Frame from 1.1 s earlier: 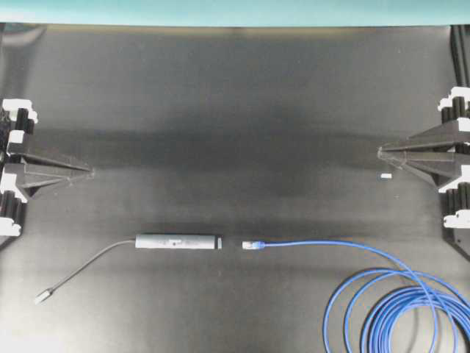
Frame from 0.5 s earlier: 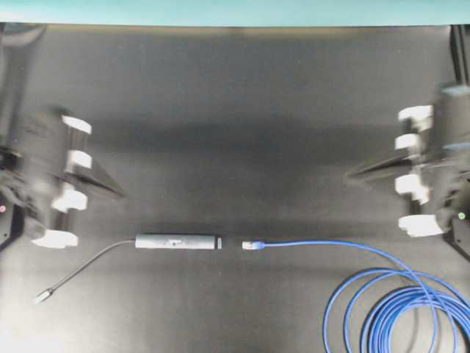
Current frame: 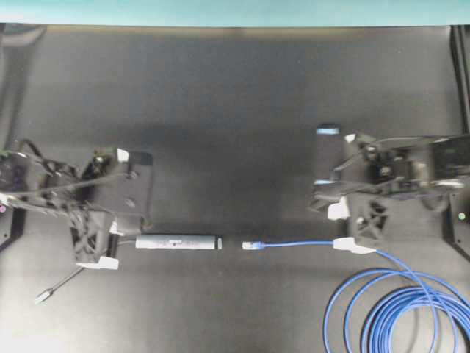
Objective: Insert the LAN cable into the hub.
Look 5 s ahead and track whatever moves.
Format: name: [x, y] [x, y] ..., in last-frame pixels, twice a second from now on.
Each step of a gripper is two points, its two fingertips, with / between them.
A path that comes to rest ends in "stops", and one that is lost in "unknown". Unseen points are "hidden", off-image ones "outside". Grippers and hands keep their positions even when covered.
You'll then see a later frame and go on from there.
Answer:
silver USB hub: [175, 242] [175, 242] [175, 242] [175, 242] [176, 242] [176, 238] [172, 233] [170, 238] [172, 237] [184, 235] [189, 235]
robot's left gripper: [162, 218]/[162, 223] [175, 204]/[169, 252] [168, 206]/[164, 247] [182, 213]/[179, 251] [184, 228]/[182, 256] [200, 223]/[199, 240] [193, 222]/[193, 239] [193, 227]/[192, 245] [194, 226]/[193, 244] [211, 225]/[207, 243] [211, 224]/[207, 243]
robot's right gripper: [306, 206]/[306, 197] [290, 231]/[289, 184] [290, 228]/[289, 180] [290, 228]/[290, 181] [290, 229]/[290, 183] [288, 236]/[288, 190] [267, 264]/[265, 221] [258, 262]/[257, 225] [256, 249]/[256, 238] [246, 250]/[246, 238] [239, 247]/[239, 235]

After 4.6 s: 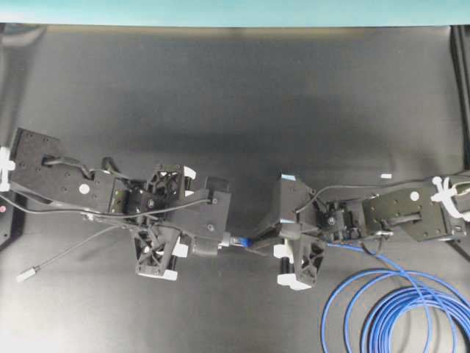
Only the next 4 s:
silver USB hub: [187, 235] [189, 235] [193, 235] [202, 235] [204, 233] [202, 232] [198, 232] [195, 232] [192, 233]
robot's left gripper: [212, 224]/[209, 243] [211, 224]/[208, 243] [214, 224]/[210, 243] [218, 226]/[214, 244] [225, 226]/[222, 245] [226, 226]/[223, 244] [224, 224]/[221, 242] [220, 224]/[217, 242] [217, 225]/[214, 243]
robot's right gripper: [243, 248]/[244, 237] [238, 247]/[239, 236] [241, 247]/[242, 236] [239, 245]/[240, 234] [237, 245]/[238, 234] [235, 244]/[235, 233] [235, 242]/[236, 231] [237, 245]/[239, 224] [248, 255]/[250, 209]

